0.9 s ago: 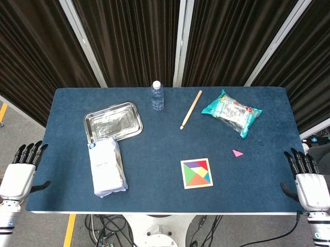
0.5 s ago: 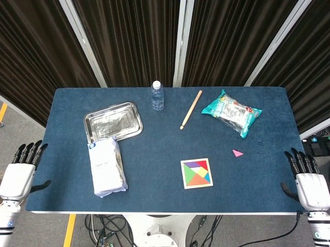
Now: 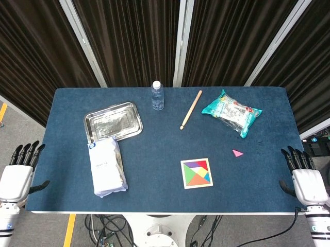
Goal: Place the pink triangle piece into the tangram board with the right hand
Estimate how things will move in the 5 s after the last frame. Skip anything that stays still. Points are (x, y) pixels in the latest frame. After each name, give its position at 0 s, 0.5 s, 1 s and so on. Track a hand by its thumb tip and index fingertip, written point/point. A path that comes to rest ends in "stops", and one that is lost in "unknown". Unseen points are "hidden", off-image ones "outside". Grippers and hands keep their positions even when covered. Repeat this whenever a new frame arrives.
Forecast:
pink triangle piece: (237, 153) (237, 153) (237, 153) (237, 153) (237, 153) (236, 155) (236, 155) (236, 156) (236, 156) (235, 154) (216, 155)
right hand: (279, 181)/(282, 150) (258, 165)/(258, 136) (247, 162)/(245, 139) (242, 164)/(240, 146) (239, 163)/(238, 149) (237, 162)/(236, 151) (236, 162)/(235, 152) (236, 161)/(235, 153) (237, 160)/(236, 153) (236, 158)/(234, 151) (218, 159)/(215, 151)

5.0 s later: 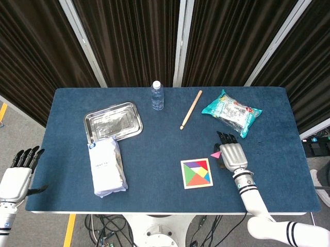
pink triangle piece: (216, 155) (201, 165) (199, 169) (198, 168) (196, 169) stops
left hand: (48, 186)/(44, 149) (45, 186)/(41, 149) (45, 187)/(41, 150) (43, 187)/(39, 150) (42, 187)/(38, 150) (42, 186)/(38, 150) (42, 186)/(38, 150) (43, 186)/(38, 150) stops
right hand: (218, 159)/(215, 151) (202, 169)/(199, 161) (200, 173)/(197, 165) (199, 172)/(196, 165) (198, 172)/(195, 166) (196, 173)/(193, 166) (196, 173)/(191, 160) (198, 169)/(192, 157) (204, 166)/(197, 161) (204, 166)/(196, 164) (204, 167)/(197, 165)

